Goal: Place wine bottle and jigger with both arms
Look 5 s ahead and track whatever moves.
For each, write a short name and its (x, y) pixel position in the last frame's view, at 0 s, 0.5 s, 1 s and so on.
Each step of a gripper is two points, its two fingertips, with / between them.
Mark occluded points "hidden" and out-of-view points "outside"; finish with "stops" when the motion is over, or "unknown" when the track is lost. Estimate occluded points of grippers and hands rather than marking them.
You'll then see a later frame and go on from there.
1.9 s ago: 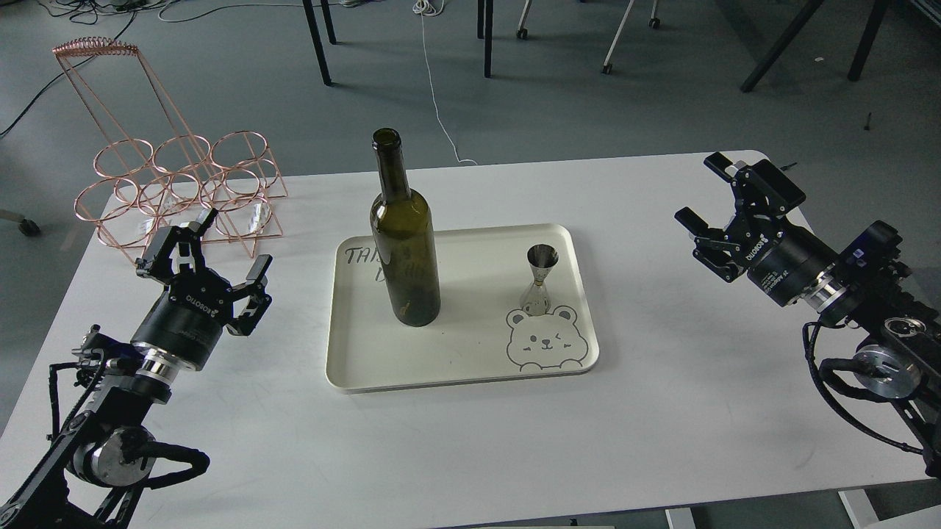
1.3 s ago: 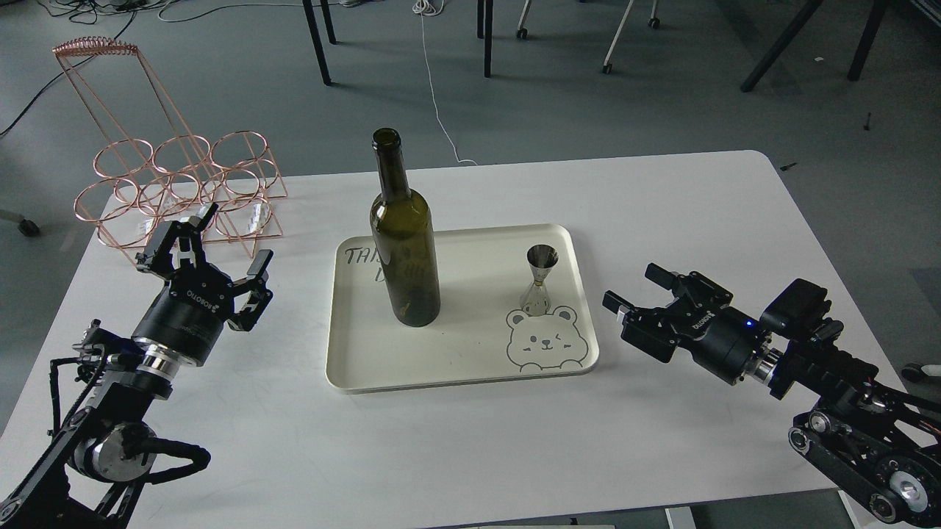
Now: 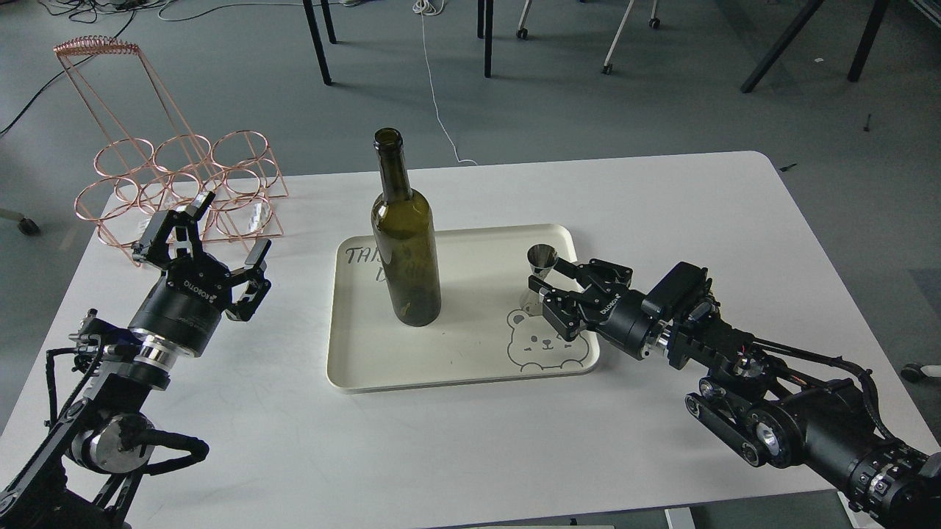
steel jigger: (540, 281) (536, 277) (540, 264) (595, 214) (703, 223) (733, 248) (727, 252) stops
robot's left gripper: (197, 194)/(254, 236) (196, 189)/(253, 231) (191, 186)/(249, 228) (190, 183)/(249, 225) (187, 179)/(247, 220) (185, 179)/(246, 220) (180, 175)/(242, 217) (183, 175)/(244, 217) (182, 171)/(244, 213) (180, 160)/(243, 203) (150, 138)/(213, 184)
robot's right gripper: (529, 277)/(548, 263) (523, 270)/(537, 260) (521, 257)/(529, 251) (590, 194)/(598, 189) (713, 213)/(722, 211) (727, 230)/(737, 229) (712, 236)/(751, 233) (715, 247)/(764, 239) (783, 253)/(831, 244) (699, 73)/(687, 123) (661, 69)/(609, 124)

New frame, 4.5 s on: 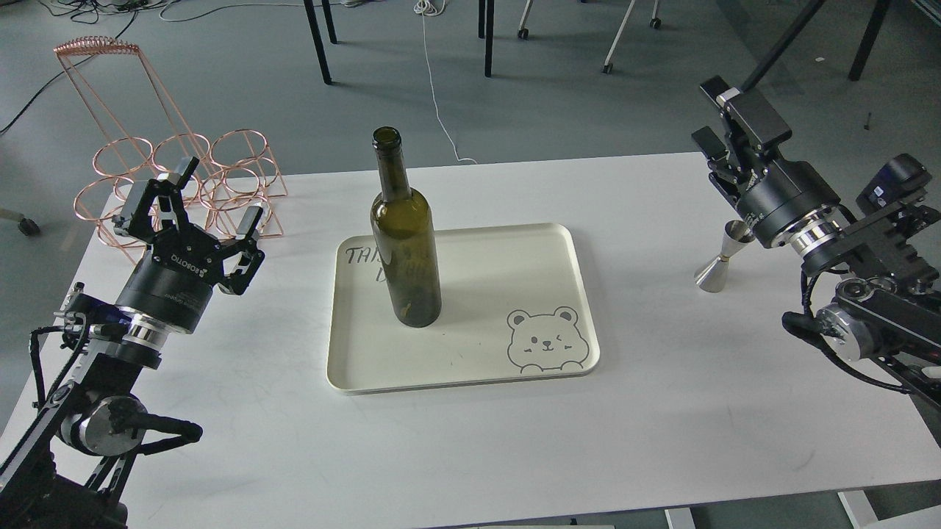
dark green wine bottle: (406, 242) (406, 242) (406, 242) (406, 242) (406, 242) (407, 243) (408, 244) (417, 247) (352, 138) (237, 59) (196, 86)
robot's left gripper: (180, 160)/(243, 203) (149, 138)/(213, 184) (255, 152)/(241, 162) (351, 175)/(309, 139) (396, 190)/(355, 153) (428, 187)/(393, 153) (436, 175)/(412, 153) (431, 159)/(424, 152) (407, 37)/(399, 31) outside outside
robot's right gripper: (697, 72)/(684, 122) (662, 70)/(610, 125) (660, 149)/(612, 197) (653, 154)/(607, 203) (654, 155)/(609, 205) (659, 153)/(613, 202) (669, 150)/(623, 199) stops

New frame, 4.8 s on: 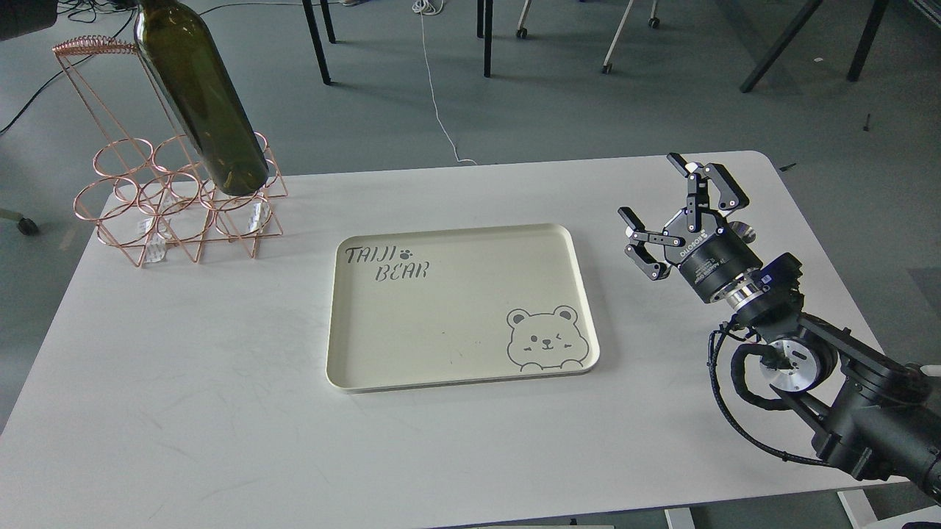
dark green wine bottle: (197, 85) (194, 88) (196, 93) (200, 98) (204, 104) (209, 106) (200, 106) (193, 113) (208, 127) (218, 147) (222, 156)
robot's left gripper: outside outside outside outside outside outside outside outside (195, 11)/(183, 7) (217, 49)/(204, 45) (226, 73)/(199, 65)
robot's right gripper: (671, 153)/(625, 202) (673, 157)/(627, 206) (674, 156)/(627, 205) (674, 160)/(628, 208) (675, 160)/(628, 209) (675, 163)/(628, 211) (674, 164)/(628, 212) (674, 163)/(628, 212) (674, 166)/(627, 214) stops

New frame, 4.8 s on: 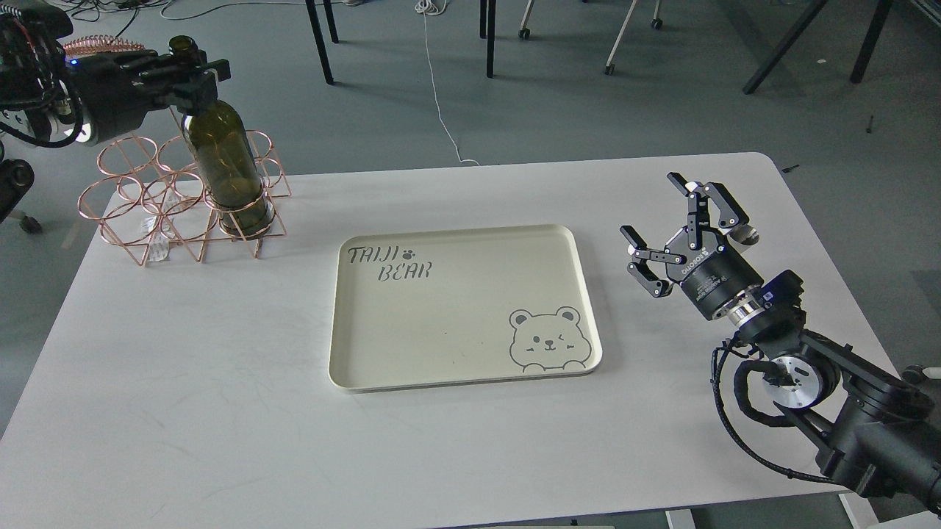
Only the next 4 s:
robot's left gripper: (221, 60)/(204, 55) (229, 76)/(187, 63) (221, 80)/(176, 69) (200, 73)/(196, 72) (220, 81)/(164, 68) (219, 81)/(162, 67) (152, 48)/(87, 29) outside outside/(245, 30)
robot's right gripper: (672, 172)/(626, 220) (672, 173)/(627, 221) (673, 175)/(628, 223) (673, 175)/(628, 223) (674, 174)/(628, 222) (674, 174)/(628, 222) (676, 173)/(630, 220) (679, 164)/(630, 211) (706, 143)/(648, 185)

